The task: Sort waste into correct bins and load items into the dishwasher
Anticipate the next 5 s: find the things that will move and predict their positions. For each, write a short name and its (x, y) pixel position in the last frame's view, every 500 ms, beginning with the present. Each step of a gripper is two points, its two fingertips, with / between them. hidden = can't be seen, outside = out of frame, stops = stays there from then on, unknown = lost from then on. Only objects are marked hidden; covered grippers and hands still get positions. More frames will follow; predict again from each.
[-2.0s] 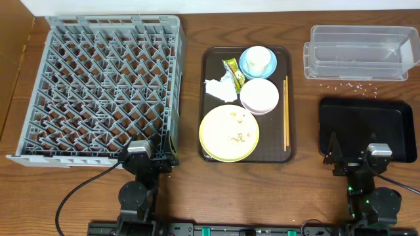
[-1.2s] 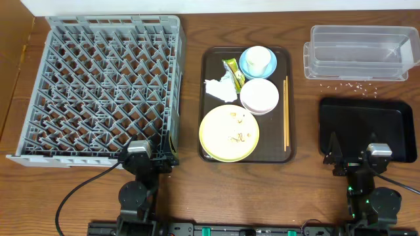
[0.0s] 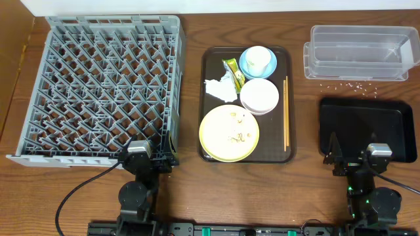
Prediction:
left gripper: (133, 135)/(169, 132) (133, 135)/(169, 132) (137, 126)/(173, 128) (128, 115)/(169, 122) (178, 58)/(177, 87) (209, 56)/(205, 77) (219, 61)/(216, 82) (230, 67)/(228, 87) (220, 58)/(218, 79) (205, 47)/(203, 67) (120, 41)/(128, 62)

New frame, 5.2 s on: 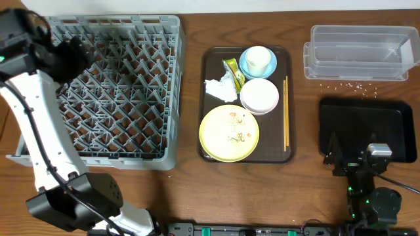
crumpled white napkin: (222, 88) (222, 88) (222, 88) (222, 88) (222, 88) (222, 88) (222, 88) (222, 88) (224, 82) (249, 55) (328, 44)
right gripper: (333, 133)/(373, 134) (341, 133)/(383, 134) (371, 136)/(419, 146) (309, 111)/(343, 122) (246, 86)/(268, 99) (209, 75)/(222, 90) (211, 84)/(221, 100) (213, 86)/(222, 100) (217, 82)/(224, 93) (246, 49)/(252, 57) (323, 31)/(328, 40)

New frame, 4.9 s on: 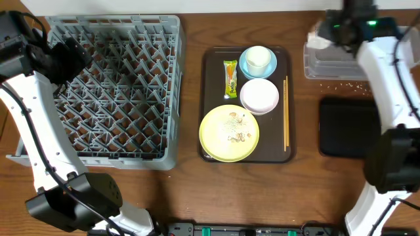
crumpled white napkin: (320, 39) (361, 63) (363, 58) stops
yellow-green snack wrapper: (230, 79) (230, 79) (230, 79) (230, 79) (230, 79) (230, 79) (230, 79) (230, 79) hidden hidden (360, 42)
right gripper: (318, 30)/(322, 38) (345, 34)/(354, 47) (289, 26)/(293, 39) (215, 55)/(221, 76) (212, 72)/(221, 90) (208, 64)/(218, 83) (210, 74)/(220, 91) (213, 80)/(222, 95) (227, 60)/(234, 72) (281, 27)/(288, 38) (356, 21)/(368, 39)

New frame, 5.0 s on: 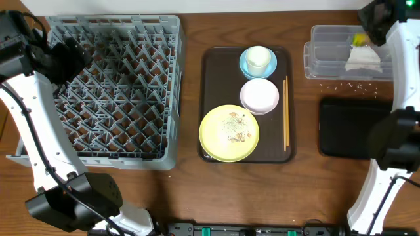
yellow-green snack wrapper: (360, 41) (361, 57) stops
left gripper: (75, 40)/(91, 61) (75, 40)/(91, 61) (75, 40)/(91, 61) (75, 40)/(91, 61) (75, 40)/(91, 61) (75, 40)/(91, 61) (80, 39)/(95, 59) (153, 35)/(159, 57) (263, 32)/(261, 58) (256, 56)/(279, 78) (255, 58)/(279, 79)
right gripper: (360, 22)/(371, 41) (300, 9)/(312, 22) (265, 29)/(274, 44) (231, 51)/(238, 68) (277, 16)/(282, 33) (334, 18)/(346, 29) (363, 26)/(380, 33) stops

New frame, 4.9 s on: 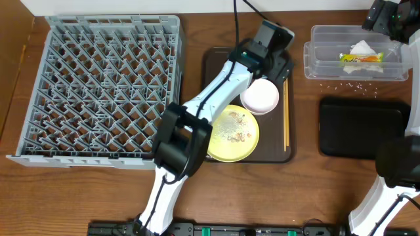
white cup: hidden hidden hidden hidden hidden (237, 35) (179, 12) (146, 28) (136, 36) (136, 37) (118, 40)
left gripper: (256, 58)/(280, 79) (252, 59)/(274, 78) (251, 58)/(272, 76) (251, 56)/(269, 72) (244, 43)/(257, 58) (239, 28)/(236, 46) (176, 2)/(173, 21) (140, 18)/(142, 38) (130, 26)/(132, 47) (130, 27)/(130, 48) (112, 30)/(113, 51)

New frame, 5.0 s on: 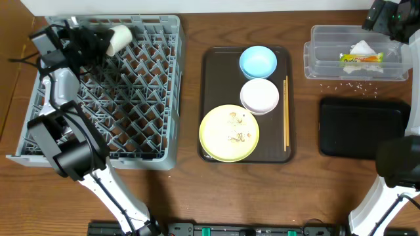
white cup: (118, 40) (117, 38) (115, 45) (112, 56) (113, 60) (114, 61) hidden hidden hidden (111, 65) (109, 66)
left gripper: (112, 30)/(113, 51) (115, 32)/(115, 51) (106, 41)/(105, 59) (93, 47)/(91, 67) (101, 44)/(109, 60) (108, 43)/(126, 54) (107, 49)/(129, 55) (106, 51)/(129, 56) (103, 54)/(125, 56) (95, 60)/(113, 55) (89, 64)/(103, 54)

